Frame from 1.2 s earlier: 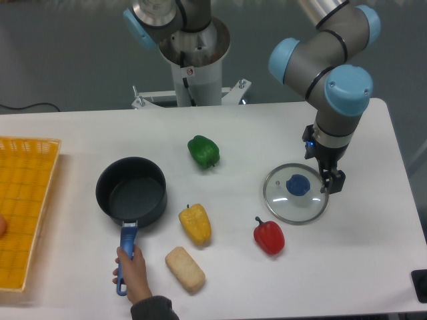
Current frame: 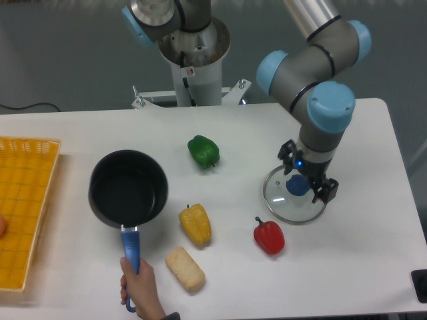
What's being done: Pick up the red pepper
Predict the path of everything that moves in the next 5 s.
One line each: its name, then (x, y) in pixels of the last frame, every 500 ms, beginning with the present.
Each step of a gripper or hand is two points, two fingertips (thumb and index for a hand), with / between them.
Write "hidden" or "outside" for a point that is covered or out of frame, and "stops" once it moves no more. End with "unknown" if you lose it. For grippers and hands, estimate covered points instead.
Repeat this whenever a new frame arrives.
red pepper: (269, 237) (269, 237) (269, 237) (269, 237) (269, 237) (269, 237) (270, 238) (271, 239) (274, 239) (282, 231) (285, 217)
black saucepan with blue handle: (128, 197) (154, 193) (158, 194) stops
human hand: (123, 259)/(141, 259) (146, 255)/(163, 258) stops
gripper: (315, 198)/(288, 172) (308, 210)/(273, 193) (304, 218)/(266, 210) (297, 232)/(260, 235) (295, 235)/(260, 247) (291, 235)/(257, 247) (288, 233)/(256, 245) (282, 237)/(264, 243) (281, 238)/(269, 242) (292, 235)/(279, 239) (293, 212)/(279, 213)

